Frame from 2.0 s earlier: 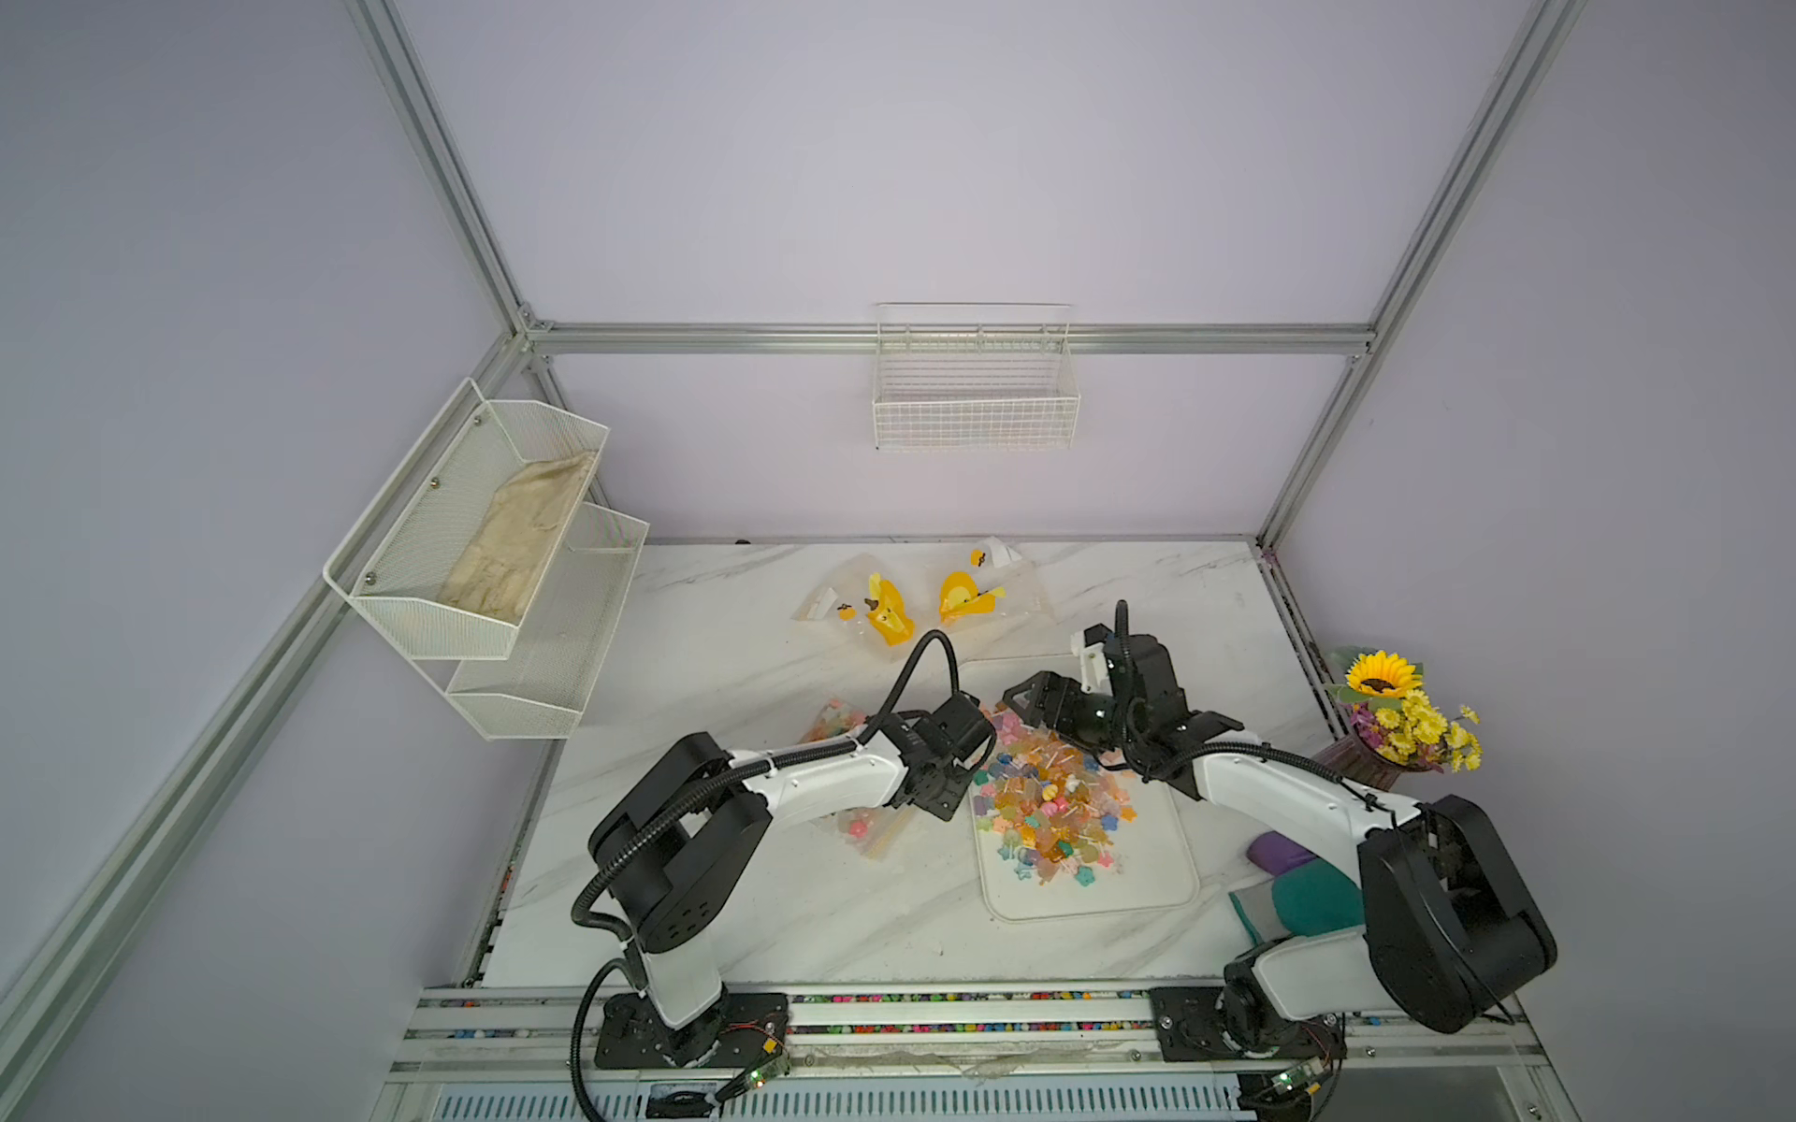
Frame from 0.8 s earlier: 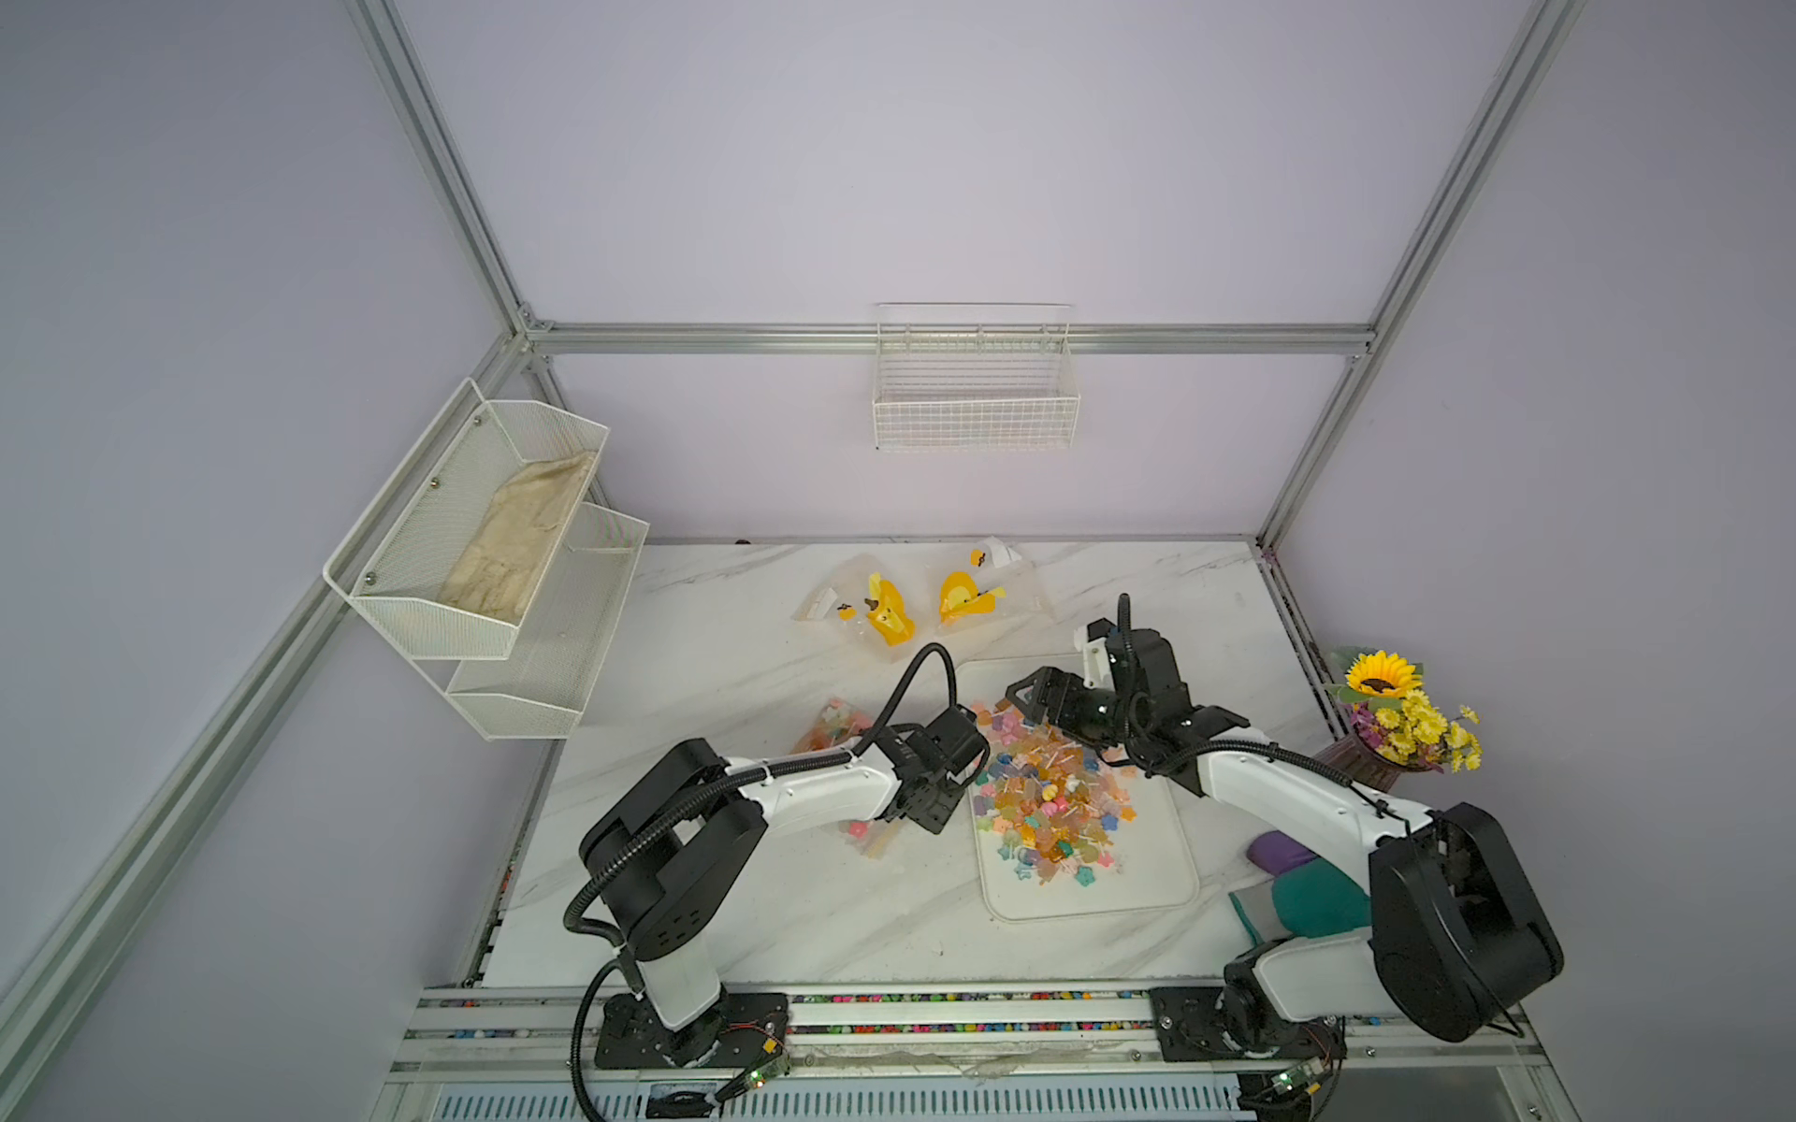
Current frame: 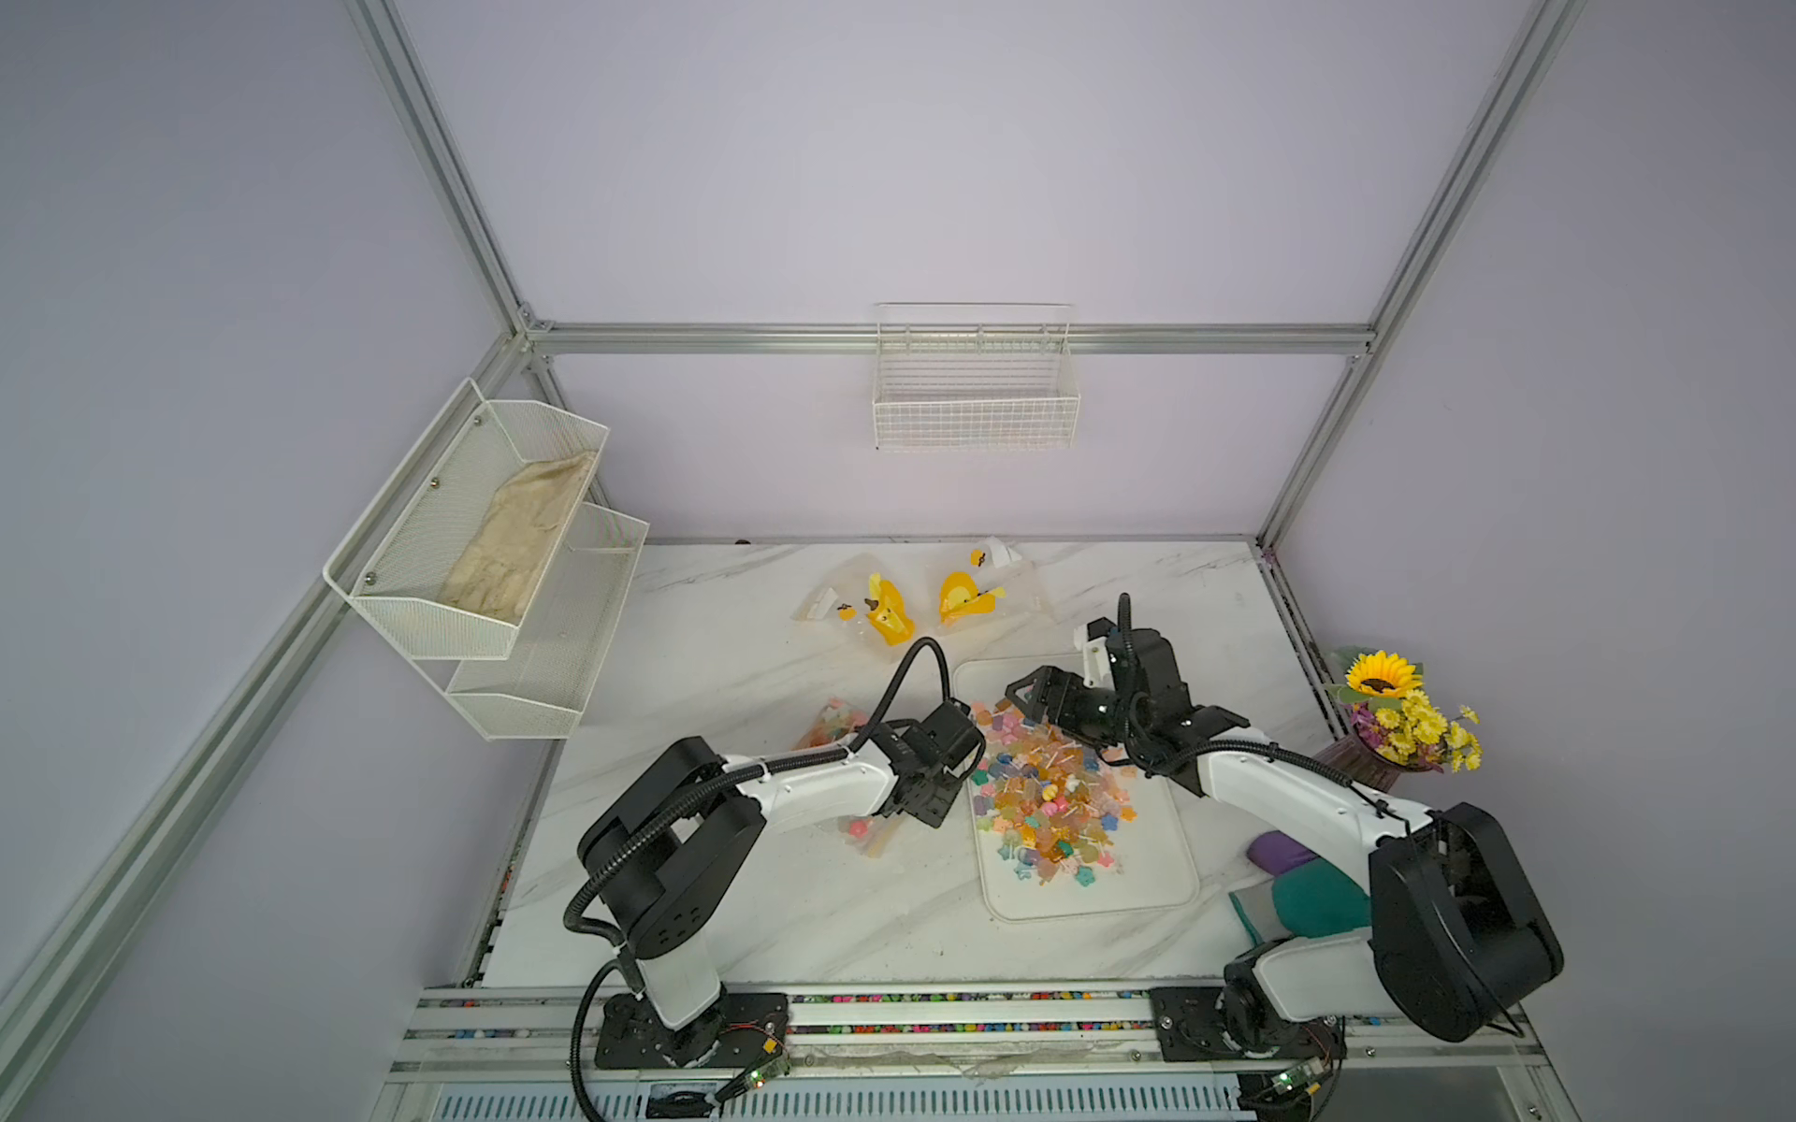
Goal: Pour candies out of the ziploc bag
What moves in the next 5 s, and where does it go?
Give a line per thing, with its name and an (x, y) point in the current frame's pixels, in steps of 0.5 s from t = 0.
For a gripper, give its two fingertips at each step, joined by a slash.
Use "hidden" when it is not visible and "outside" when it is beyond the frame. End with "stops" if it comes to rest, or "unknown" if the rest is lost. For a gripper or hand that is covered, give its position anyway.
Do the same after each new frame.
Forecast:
robot's left gripper: (913, 781)/(933, 794) (923, 784)/(924, 784) (913, 733)/(914, 734) (888, 719)/(889, 718) (896, 712)/(912, 708) (902, 744)/(927, 743) (928, 763)/(958, 773) (934, 769)/(958, 779) (933, 773)/(950, 780) (936, 769)/(946, 773) (940, 768)/(941, 769)
robot's right gripper: (1008, 691)/(1048, 710) (1008, 691)/(1048, 710) (997, 699)/(1038, 714) (945, 742)/(986, 747) (941, 732)/(982, 741) (1011, 667)/(1052, 691) (1022, 680)/(1064, 705) stops

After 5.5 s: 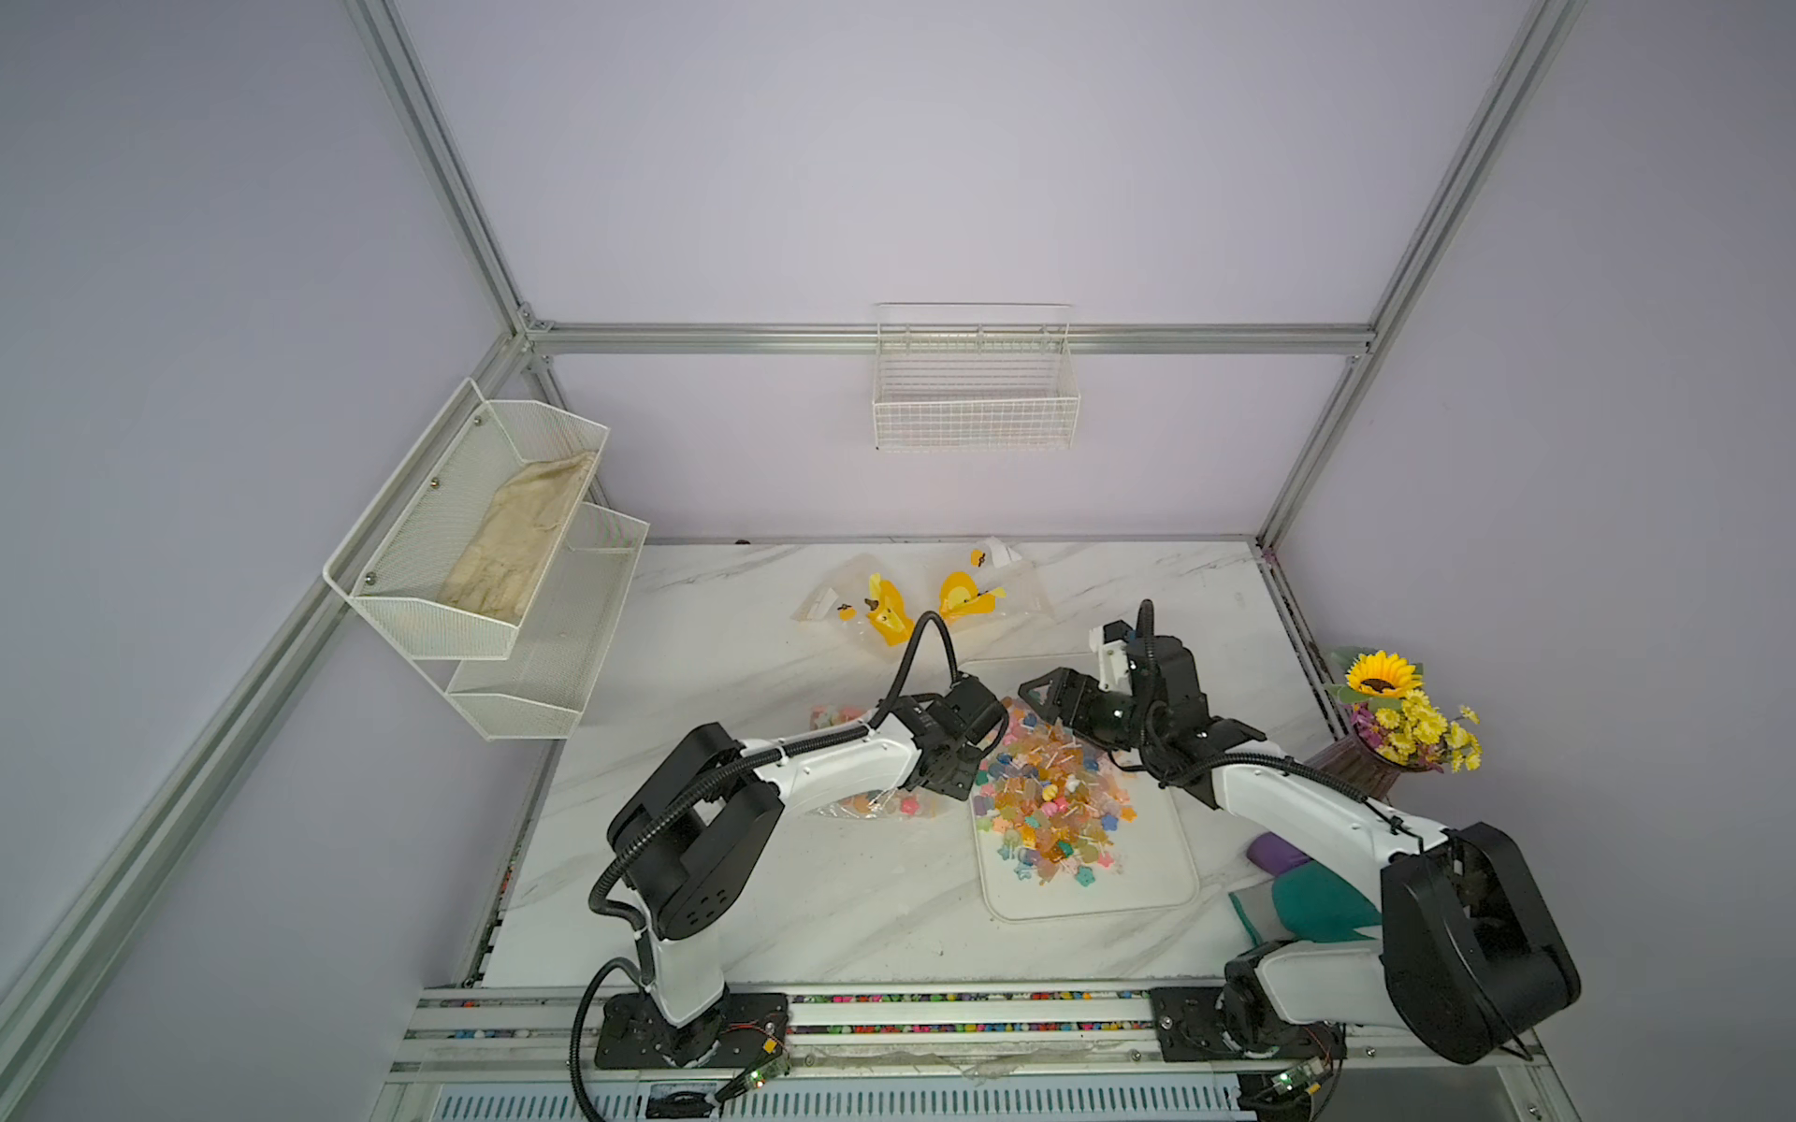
robot's right gripper: (1021, 690)/(1056, 709) (1002, 733)/(1017, 741) (954, 770)/(972, 777) (943, 757)/(962, 767) (938, 756)/(955, 765) (941, 763)/(949, 767) (940, 762)/(944, 764) (942, 765)/(943, 766) (952, 769)/(954, 770) (961, 771)/(964, 772) (972, 751)/(980, 754)

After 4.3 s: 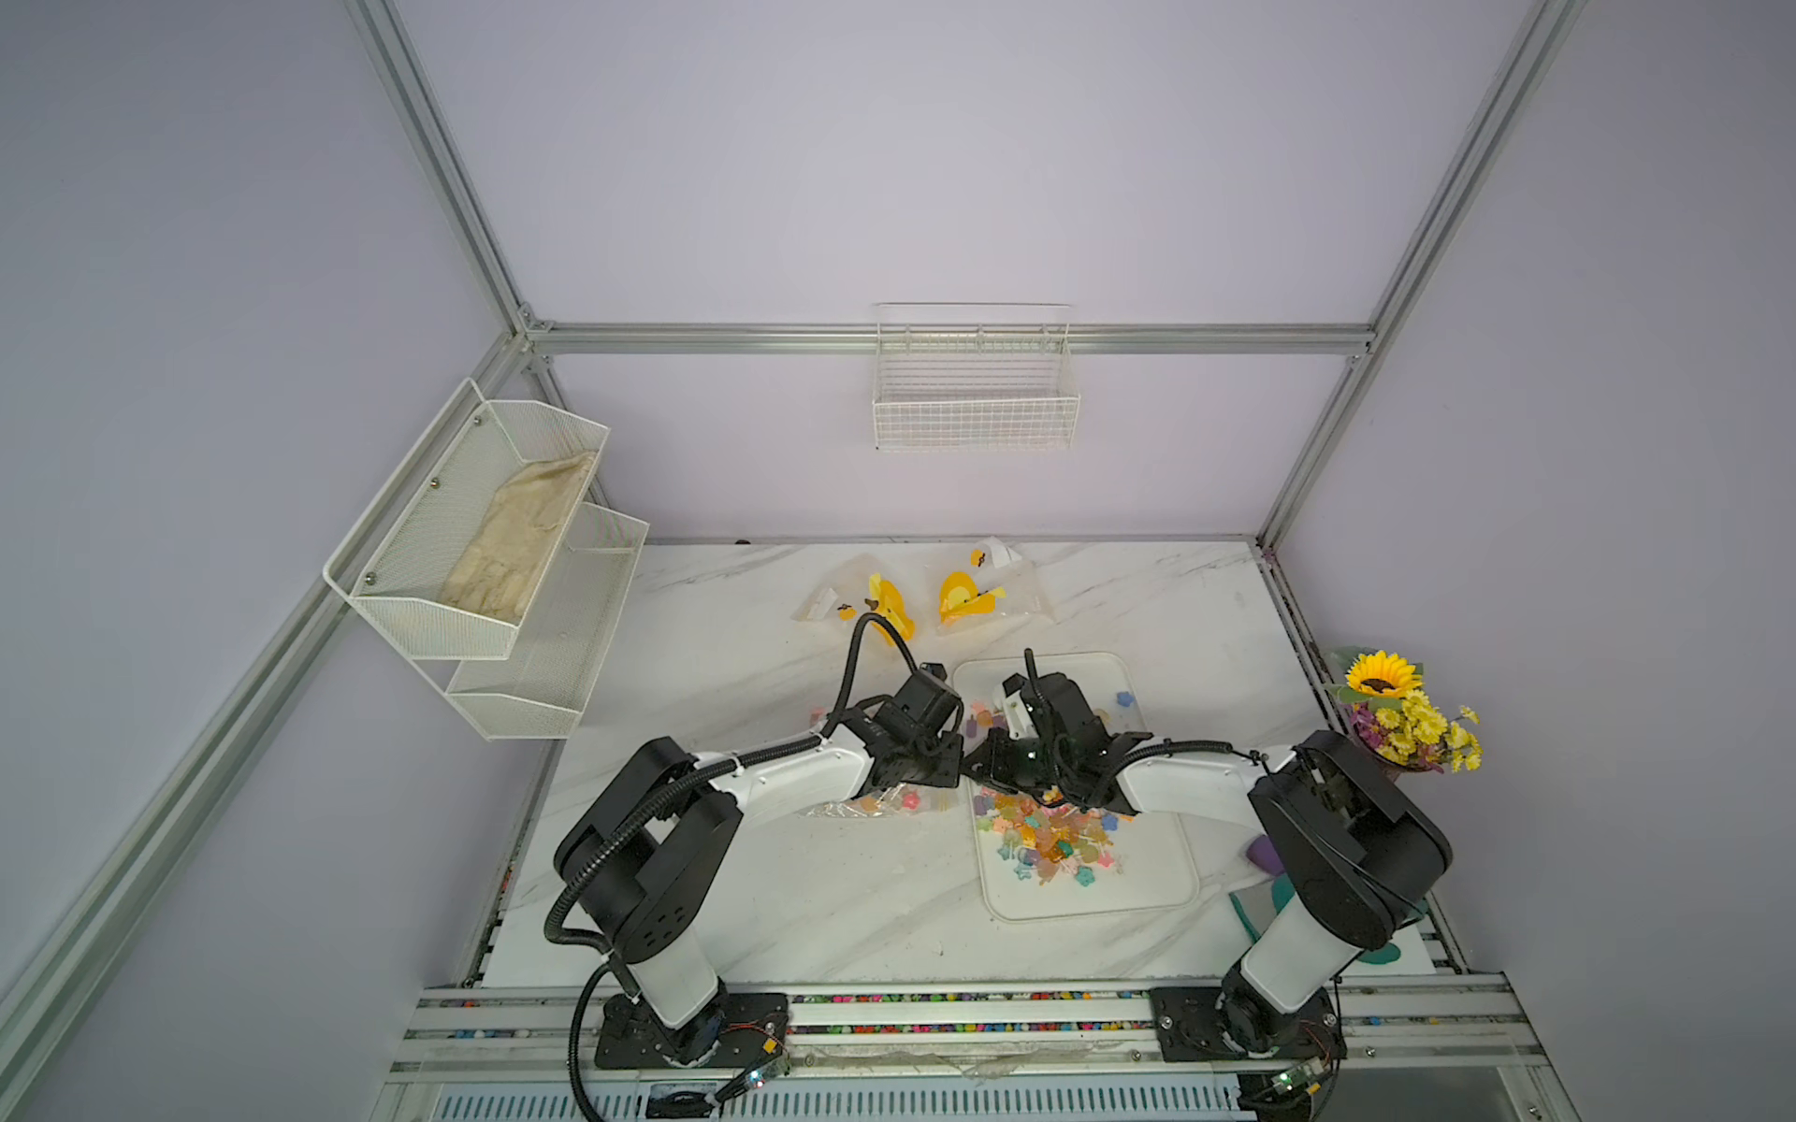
robot's right gripper: (959, 769)/(960, 769) (968, 759)/(976, 762) (973, 751)/(982, 755) (973, 751)/(982, 755) (984, 744)/(995, 749) (988, 745)/(1000, 750) stops

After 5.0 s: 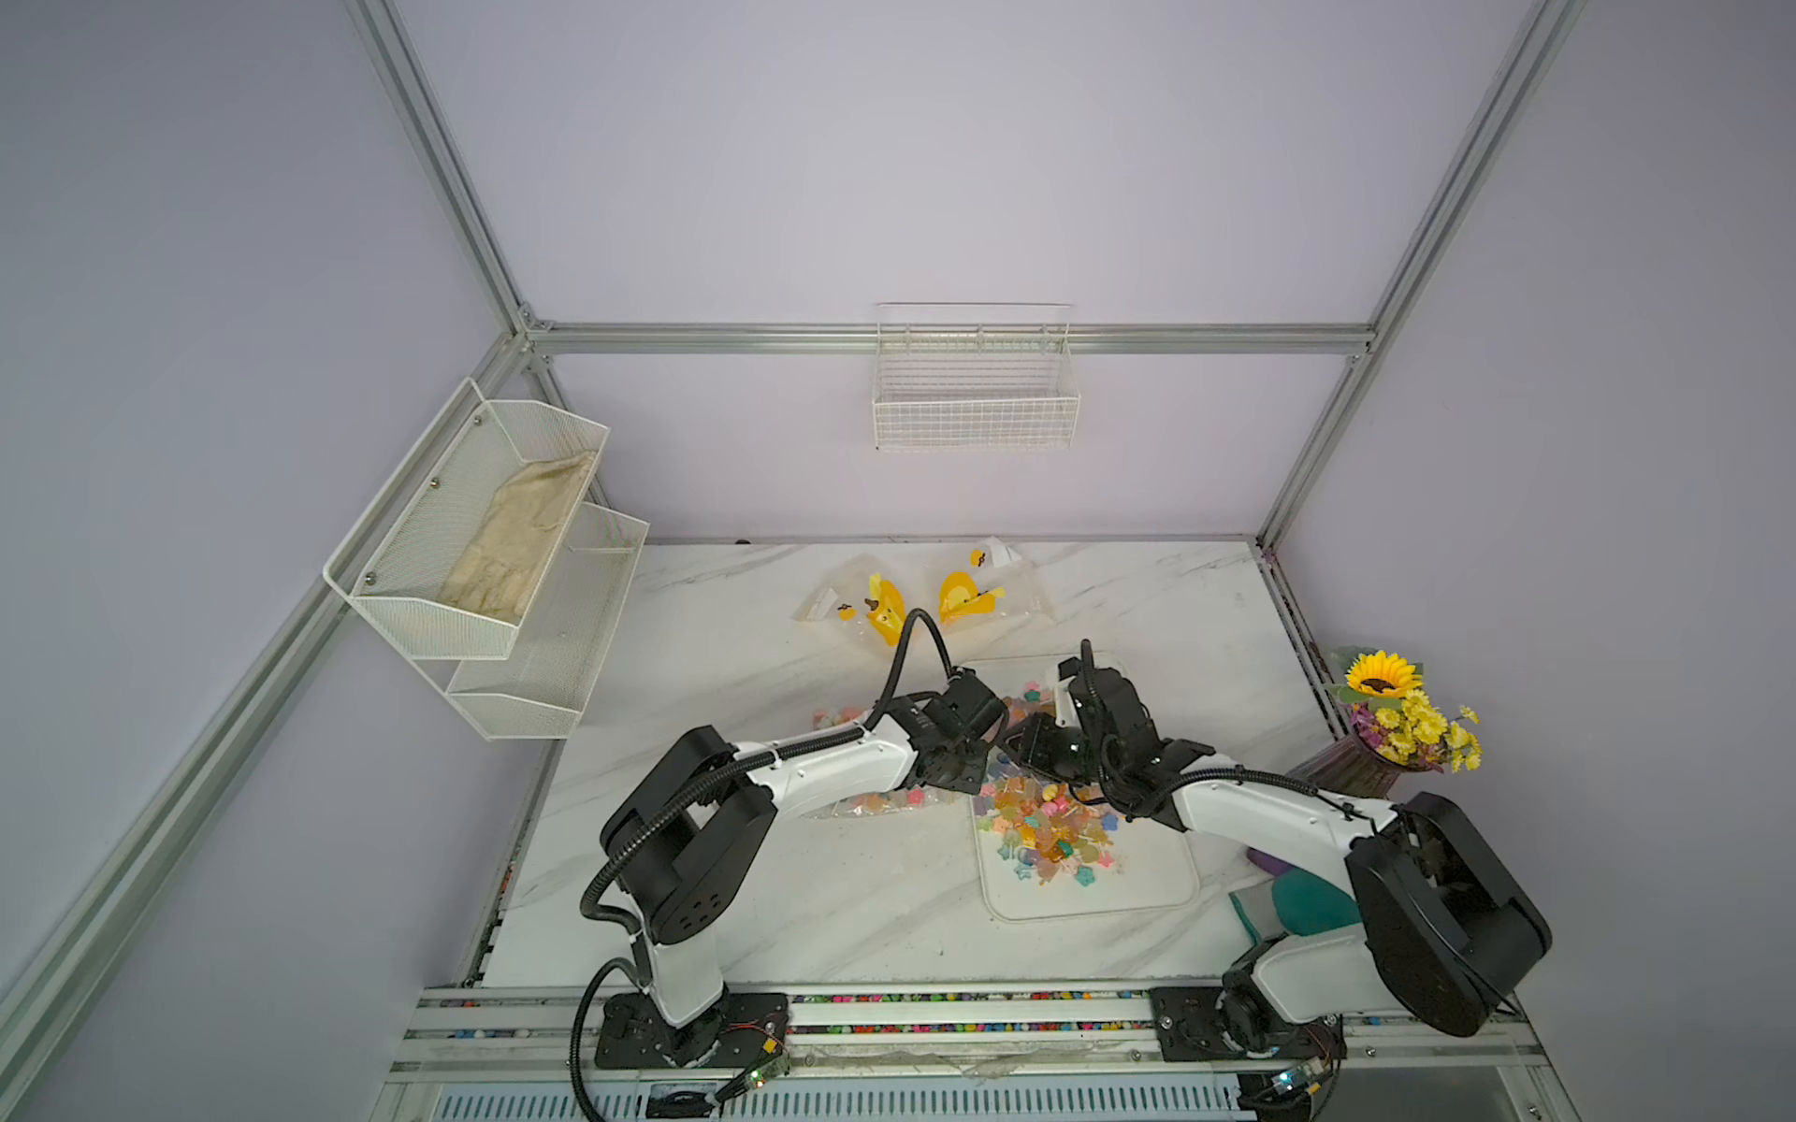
robot's right gripper: (998, 739)/(1010, 745) (987, 742)/(991, 745) (954, 779)/(962, 784) (950, 779)/(954, 781) (954, 781)/(956, 782) (962, 781)/(964, 782) (953, 767)/(958, 770) (940, 777)/(946, 780) (942, 781)/(944, 781) stops

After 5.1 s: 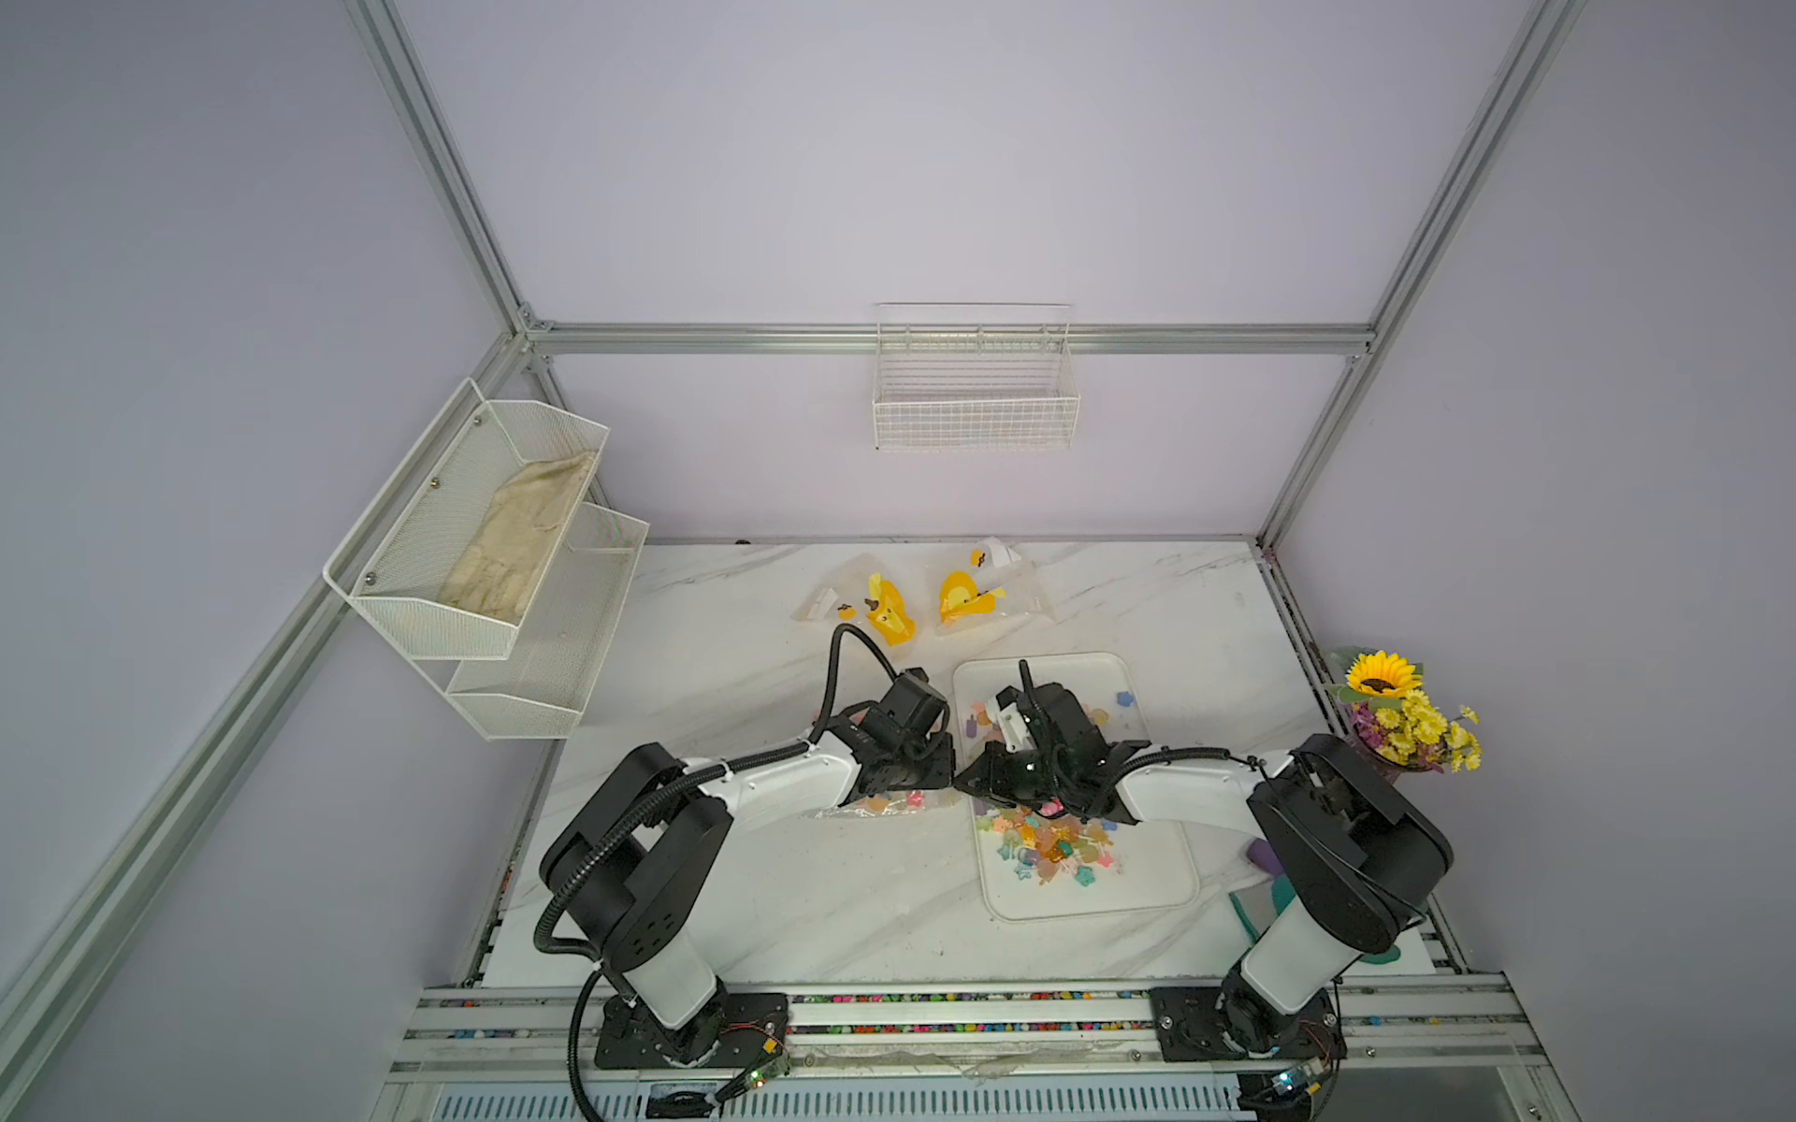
robot's left gripper: (936, 765)/(949, 765) (941, 767)/(953, 767) (947, 769)/(949, 769) (946, 766)/(946, 766) (941, 768)/(942, 768) (937, 762)/(938, 762) (920, 761)/(932, 761) (911, 762)/(923, 761) (900, 758)/(933, 754) (892, 757)/(920, 753) (842, 760)/(871, 755)
robot's right gripper: (955, 784)/(957, 785) (955, 785)/(957, 785) (955, 784)/(957, 785) (963, 786)/(965, 787) (957, 777)/(964, 779) (951, 774)/(960, 777) (948, 774)/(956, 777) (946, 773)/(948, 774) (939, 771)/(941, 771) (924, 772)/(926, 773) (893, 759)/(895, 759)

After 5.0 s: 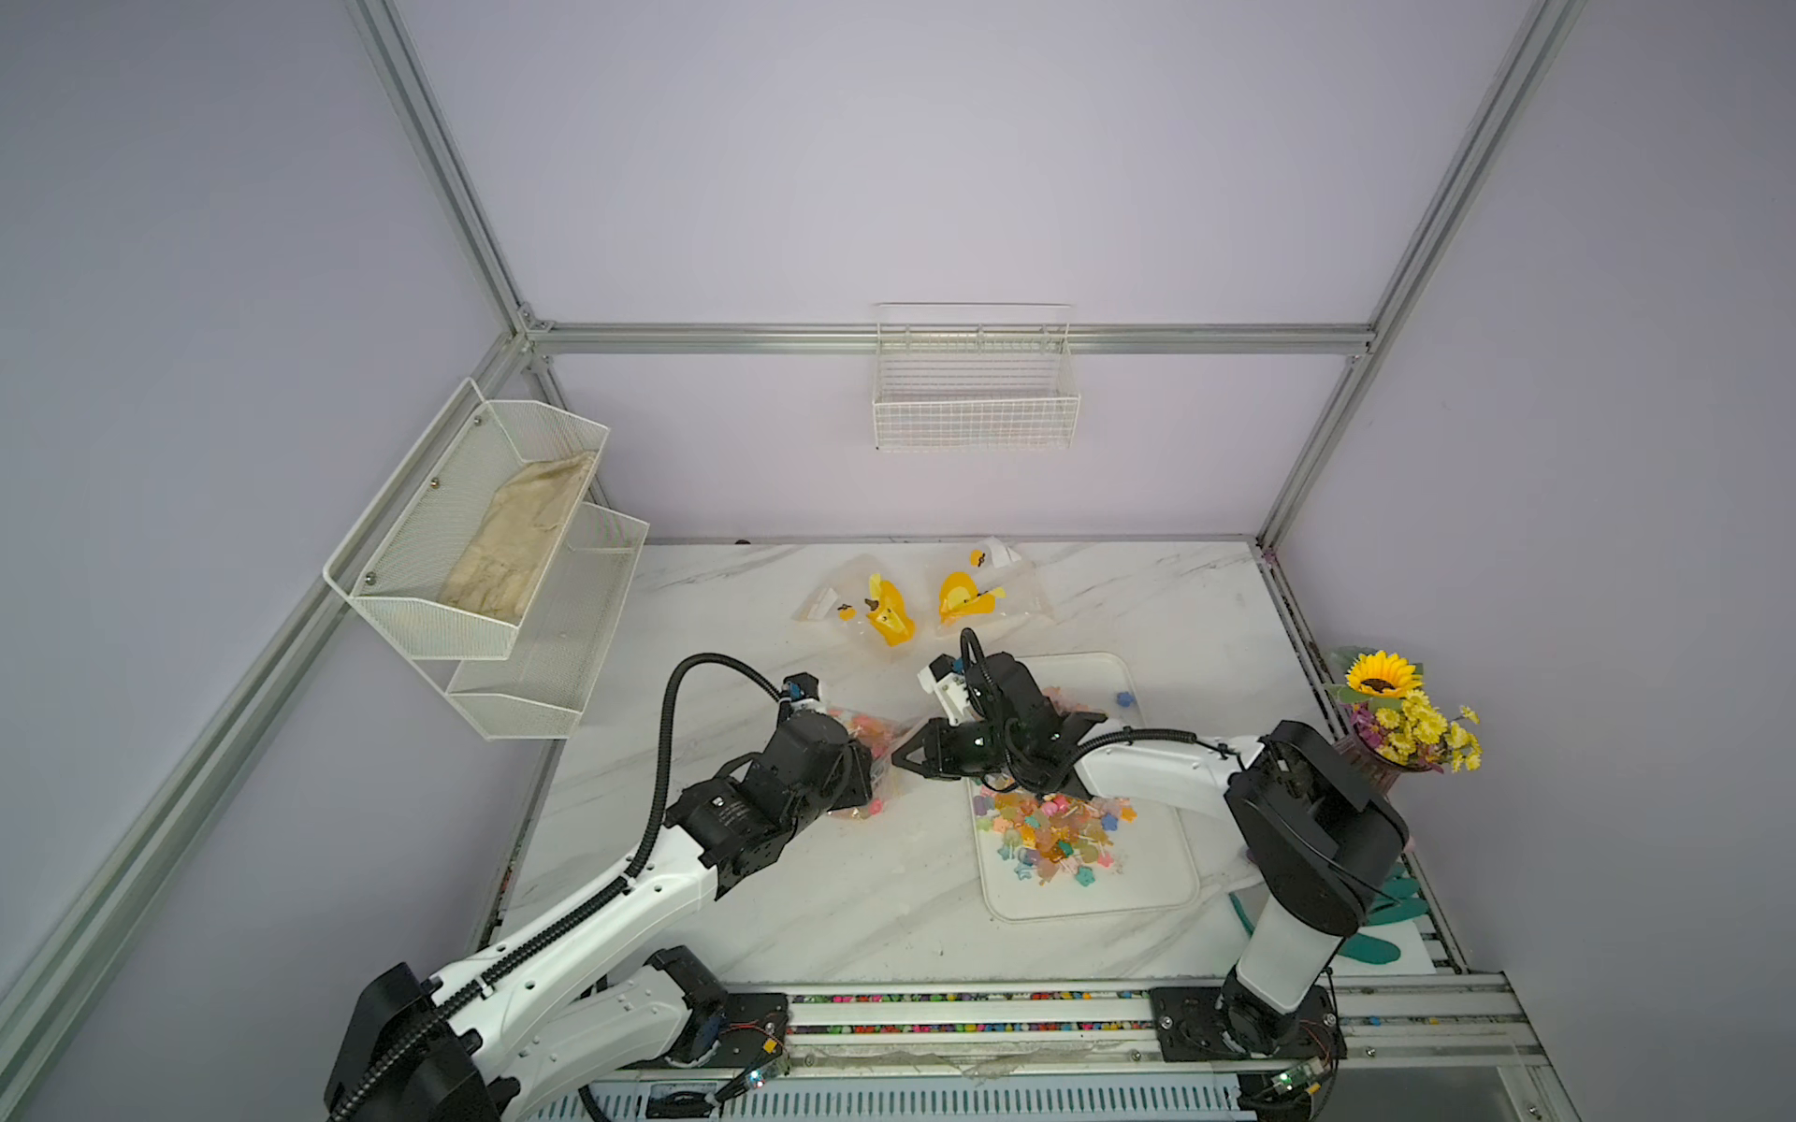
robot's left gripper: (842, 760)/(871, 755) (851, 772)/(881, 768) (858, 783)/(889, 781) (888, 772)/(924, 772) (923, 793)/(956, 803) (918, 790)/(949, 802) (921, 796)/(947, 806) (920, 799)/(945, 809) stops
robot's right gripper: (893, 759)/(895, 760) (889, 759)/(890, 759) (904, 759)/(912, 760) (955, 744)/(968, 748) (991, 750)/(1007, 758) stops

